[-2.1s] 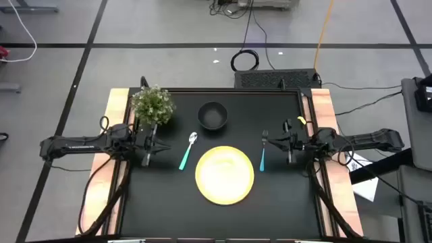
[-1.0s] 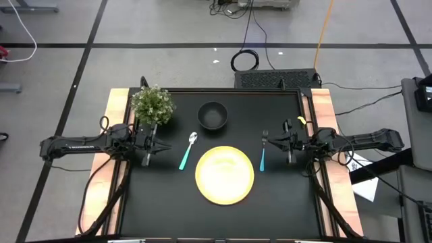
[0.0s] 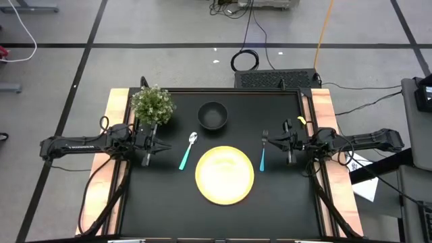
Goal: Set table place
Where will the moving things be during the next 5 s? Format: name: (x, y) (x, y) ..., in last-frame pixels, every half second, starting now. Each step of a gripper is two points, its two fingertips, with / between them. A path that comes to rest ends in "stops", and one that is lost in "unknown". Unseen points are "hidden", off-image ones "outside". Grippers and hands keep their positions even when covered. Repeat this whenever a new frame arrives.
right gripper: (268, 140)/(268, 141) (268, 140)/(268, 141) (268, 140)/(268, 141) (268, 140)/(268, 141) (268, 140)/(268, 141) (268, 140)/(268, 141) (267, 139)/(267, 141) (266, 138)/(266, 139) (265, 136)/(265, 138) (265, 133)/(265, 134) (261, 124)/(261, 125)

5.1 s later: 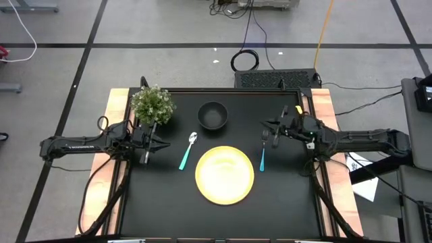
right gripper: (260, 122)/(260, 123) (247, 112)/(247, 113) (235, 102)/(235, 104) (228, 96)/(228, 97) (227, 95)/(227, 96) (225, 93)/(225, 95) (223, 92)/(223, 94) (219, 91)/(220, 93) (217, 93)/(220, 96) (220, 99)/(225, 103) (219, 104)/(224, 108)

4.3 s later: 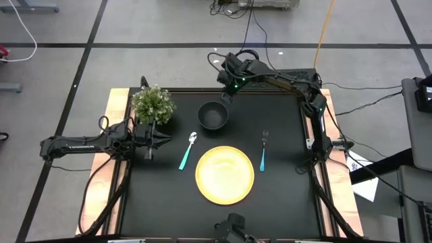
right gripper: (220, 97)/(225, 101) (219, 102)/(225, 106) (218, 107)/(224, 111) (218, 109)/(224, 114) (217, 110)/(224, 114) (217, 110)/(223, 115) (217, 111)/(223, 116) (217, 112)/(223, 116) (218, 112)/(223, 116) stops

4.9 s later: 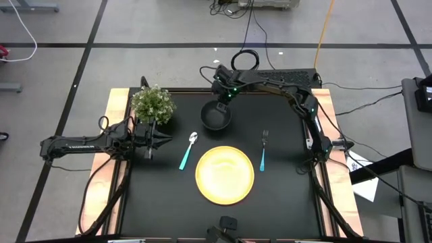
black bowl: (216, 115) (217, 128) (218, 140) (220, 149) (225, 155) (229, 160) (230, 167) (230, 166) (231, 168) stops
right gripper: (220, 111)/(223, 113) (221, 122)/(224, 124) (222, 133)/(224, 134) (223, 140)/(225, 141) (225, 142)/(227, 144) (226, 144)/(229, 146) (225, 148)/(227, 150) (228, 149)/(230, 150) (232, 153)/(235, 154) (234, 155)/(237, 157) (232, 157)/(235, 158)

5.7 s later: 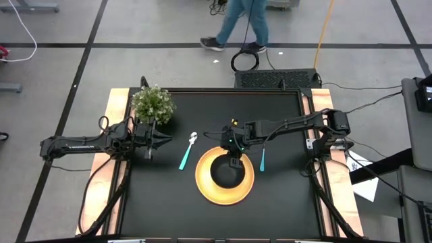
right gripper: (232, 159)/(234, 160) (232, 159)/(235, 161) (232, 159)/(235, 161) (234, 161)/(236, 163) (234, 161)/(236, 163) (234, 161)/(236, 163) (232, 159)/(238, 162) (230, 159)/(239, 164) (229, 156)/(238, 163) (230, 152)/(236, 158) (236, 149)/(240, 154)

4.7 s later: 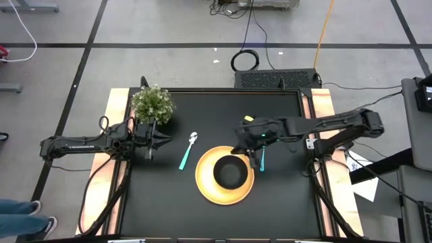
left gripper: (173, 138)/(173, 139) (173, 138)/(173, 139) (173, 138)/(173, 139) (173, 138)/(173, 139) (173, 138)/(173, 139) (173, 138)/(173, 139) (173, 138)/(173, 139) (173, 138)/(173, 140) (175, 144)/(175, 145) (178, 149)/(177, 151) (180, 154)/(179, 155)
right gripper: (230, 151)/(236, 156) (240, 148)/(244, 153) (250, 146)/(252, 149) (256, 144)/(256, 147) (261, 140)/(261, 142) (263, 137)/(263, 139) stops

